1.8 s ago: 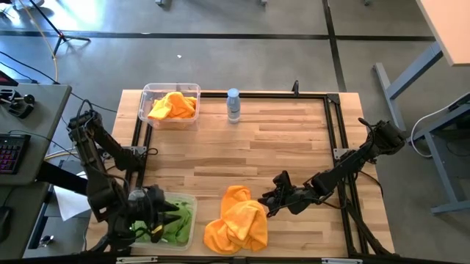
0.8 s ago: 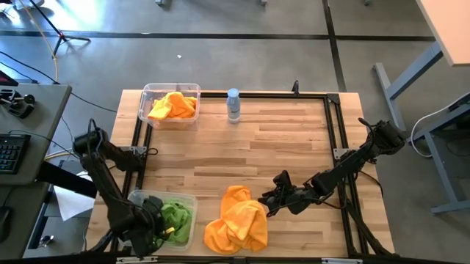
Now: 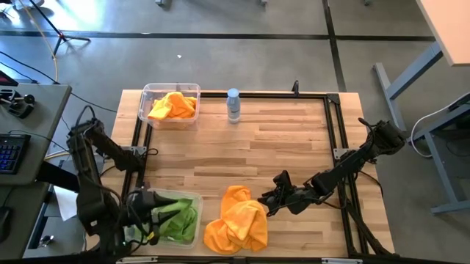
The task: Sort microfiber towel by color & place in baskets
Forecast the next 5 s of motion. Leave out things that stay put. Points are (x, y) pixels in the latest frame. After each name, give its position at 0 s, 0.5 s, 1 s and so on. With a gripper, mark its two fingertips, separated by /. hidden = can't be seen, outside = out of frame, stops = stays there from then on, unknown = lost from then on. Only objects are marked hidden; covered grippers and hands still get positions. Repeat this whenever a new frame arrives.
robot's left gripper: (178, 202)/(180, 211) (183, 207)/(185, 215) (180, 191)/(184, 198) (182, 189)/(185, 195) (182, 190)/(186, 196) (183, 189)/(186, 195) (179, 180)/(182, 187) (177, 187)/(179, 193) (176, 190)/(178, 196) (185, 187)/(187, 193) (216, 172)/(218, 180)
robot's right gripper: (258, 200)/(262, 196) (258, 200)/(262, 196) (250, 197)/(252, 193) (214, 207)/(217, 199) (181, 216)/(184, 208) (174, 211)/(176, 205) (177, 211)/(177, 210) (179, 221)/(180, 219) (203, 213)/(205, 205) (265, 204)/(265, 204) (286, 187)/(286, 187)

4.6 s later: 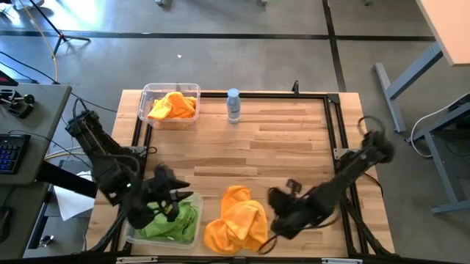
orange microfiber towel: (244, 216) (244, 216) (244, 216) (244, 216) (244, 216) (247, 213) (248, 167) (216, 128) (186, 92) (167, 85) (162, 100)
robot's left gripper: (190, 185)/(193, 192) (223, 170)/(225, 178) (245, 175)/(246, 183) (243, 190)/(243, 197) (239, 195)/(240, 199) (246, 185)/(246, 186) (237, 146)/(237, 146) (202, 96)/(202, 96) (172, 60)/(172, 60) (138, 40)/(138, 40) (170, 84)/(170, 84)
robot's right gripper: (271, 205)/(271, 204) (289, 182)/(289, 182) (294, 169)/(294, 169) (294, 168)/(294, 168) (293, 168)/(293, 168) (293, 168)/(293, 168) (292, 168)/(292, 168) (290, 170)/(290, 170) (292, 169)/(292, 169) (291, 165)/(291, 165) (291, 164)/(291, 164)

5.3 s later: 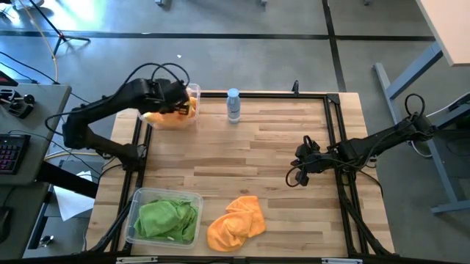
robot's left gripper: (169, 104)/(169, 104) (173, 107)/(173, 107) (176, 111)/(176, 111) (179, 116)/(179, 116) (179, 117)/(180, 117) (179, 117)/(183, 116) (176, 103)/(180, 103) (178, 95)/(182, 95) (201, 113)/(204, 115) (228, 139)/(230, 143) (233, 164)/(235, 169)

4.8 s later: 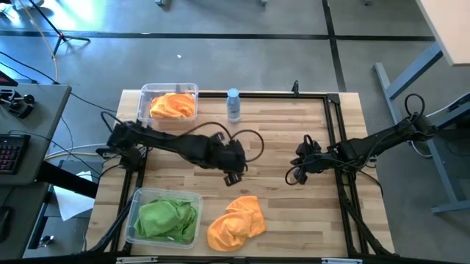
orange microfiber towel: (236, 224) (236, 224) (236, 224) (236, 224) (236, 225) (238, 217) (239, 189) (204, 138) (173, 98) (169, 85) (165, 101)
robot's left gripper: (234, 155)/(235, 159) (236, 171)/(239, 179) (238, 196)/(240, 205) (243, 208)/(242, 217) (245, 210)/(244, 219) (245, 212)/(245, 212) (242, 168)/(242, 168) (200, 123)/(200, 123) (158, 81)/(158, 81) (152, 59)/(152, 59) (156, 91)/(156, 91)

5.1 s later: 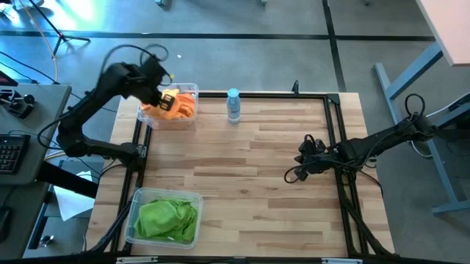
robot's left gripper: (157, 99)/(157, 99) (171, 108)/(171, 108) (172, 108)/(174, 108) (172, 111)/(177, 111) (169, 100)/(173, 100) (170, 94)/(174, 93) (200, 107)/(201, 107) (217, 137)/(217, 137) (206, 148)/(206, 148) (195, 154)/(195, 154) (190, 150)/(190, 150)

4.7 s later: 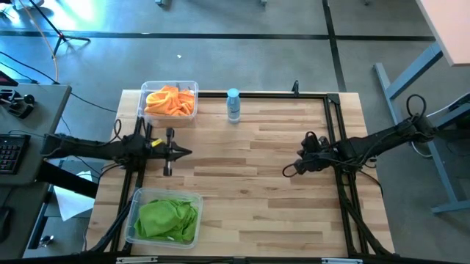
robot's right gripper: (298, 153)/(298, 153) (297, 152)/(297, 152) (297, 152)/(297, 152) (297, 152)/(297, 152) (290, 160)/(290, 160) (288, 168)/(288, 168) (298, 163)/(298, 163) (300, 160)/(300, 160) stops

